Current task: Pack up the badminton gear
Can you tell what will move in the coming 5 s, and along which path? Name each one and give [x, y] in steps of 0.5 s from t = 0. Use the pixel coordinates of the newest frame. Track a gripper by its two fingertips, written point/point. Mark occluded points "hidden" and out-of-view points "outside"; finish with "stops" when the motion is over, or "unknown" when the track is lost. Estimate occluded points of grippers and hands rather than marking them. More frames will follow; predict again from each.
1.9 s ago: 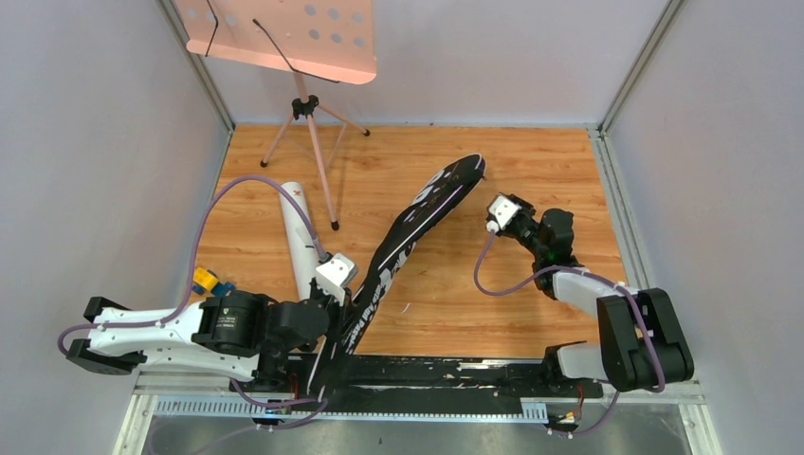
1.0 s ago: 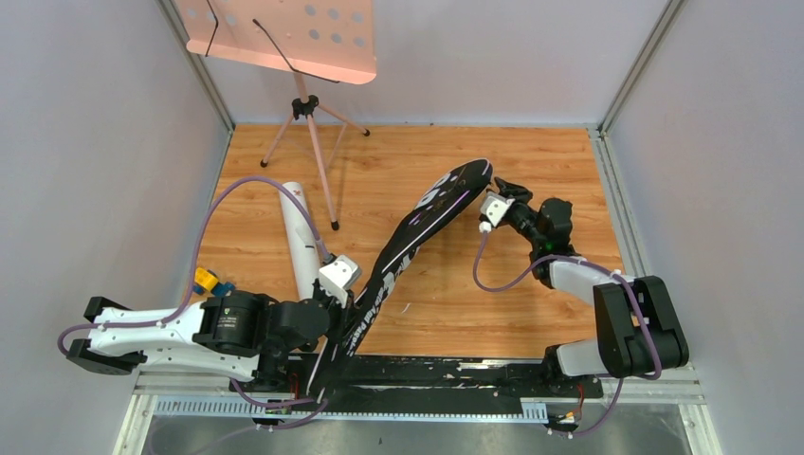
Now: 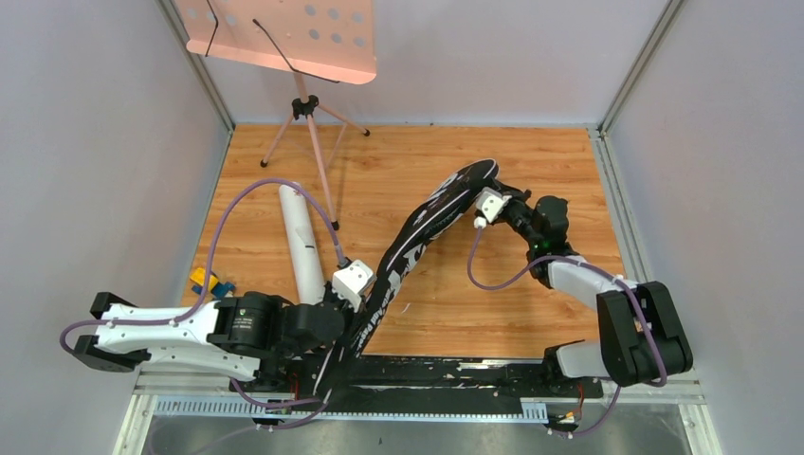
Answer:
black badminton racket bag: [402, 254] [409, 249] [405, 247] [404, 246] [406, 243] [407, 243] [407, 243] [407, 243] [402, 249] [412, 245] [431, 237]
robot's left gripper: [372, 310]/[372, 310] [376, 309]/[376, 309] [366, 306]/[366, 306] [363, 306]/[363, 306] [367, 301]/[367, 301] [368, 302]/[368, 302] [369, 302]/[369, 302] [369, 302]/[369, 302] [369, 301]/[369, 301] [375, 299]/[375, 299] [398, 299]/[398, 299]
robot's right gripper: [489, 181]/[490, 180] [491, 188]/[494, 184] [485, 190]/[486, 189] [479, 198]/[482, 193] [491, 205]/[502, 190] [492, 205]/[504, 189] [493, 190]/[503, 177] [496, 182]/[497, 181] [487, 183]/[488, 182] [463, 204]/[464, 203] [447, 245]/[448, 244]

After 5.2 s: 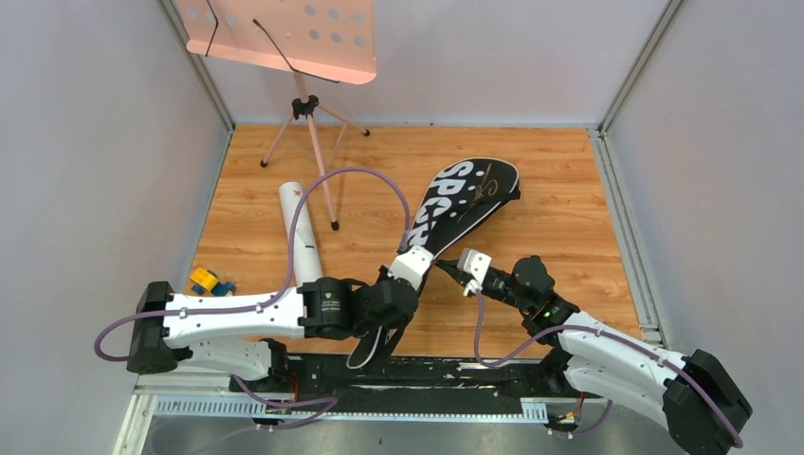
black badminton racket bag: [442, 233] [446, 234] [448, 238] [447, 232] [448, 229] [449, 228] [451, 231] [454, 225] [457, 205] [457, 199] [459, 198]
robot's left gripper: [407, 295]/[407, 295] [411, 290]/[429, 305] [428, 288]/[448, 308] [442, 306]/[457, 322] [427, 312]/[443, 328] [429, 320]/[429, 320] [410, 289]/[410, 289] [387, 296]/[404, 305] [384, 294]/[401, 316] [407, 306]/[416, 341] [421, 295]/[431, 322]
robot's right gripper: [435, 263]/[435, 262] [435, 285]/[435, 284] [441, 282]/[442, 281] [443, 273]/[444, 272] [444, 272]/[444, 271] [444, 271]/[444, 270] [450, 271]/[450, 270] [452, 266]/[452, 266] [466, 228]/[467, 228] [467, 220]/[468, 220] [464, 221]/[465, 221]

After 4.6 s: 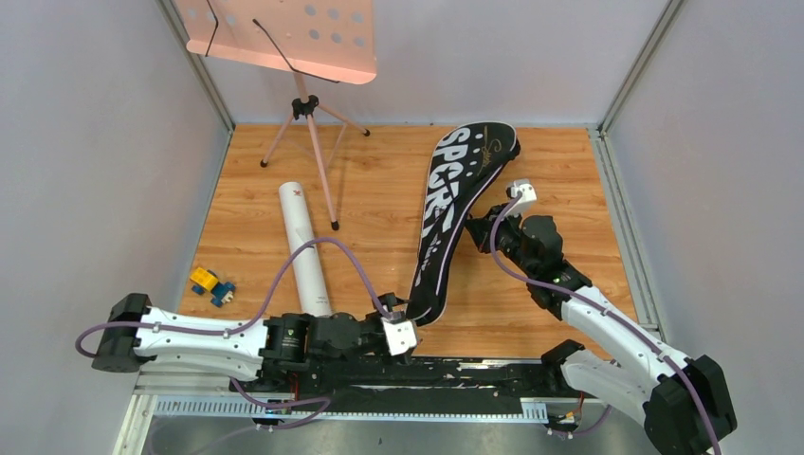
robot's left gripper: [412, 302]/[421, 338] [420, 297]/[428, 318] [415, 290]/[424, 306] [412, 287]/[421, 303] [409, 282]/[419, 296] [408, 283]/[417, 296] [404, 281]/[416, 297] [403, 275]/[426, 310] [373, 255]/[408, 278] [305, 249]/[339, 264] [300, 253]/[336, 270]
robot's right gripper: [466, 221]/[467, 220] [464, 224]/[465, 224] [462, 240]/[463, 240] [447, 273]/[447, 272] [430, 298]/[430, 297] [422, 305]/[422, 304] [420, 302]/[422, 296] [430, 293]/[455, 264] [463, 270]/[498, 270] [478, 269]/[512, 270] [495, 265]/[525, 266]

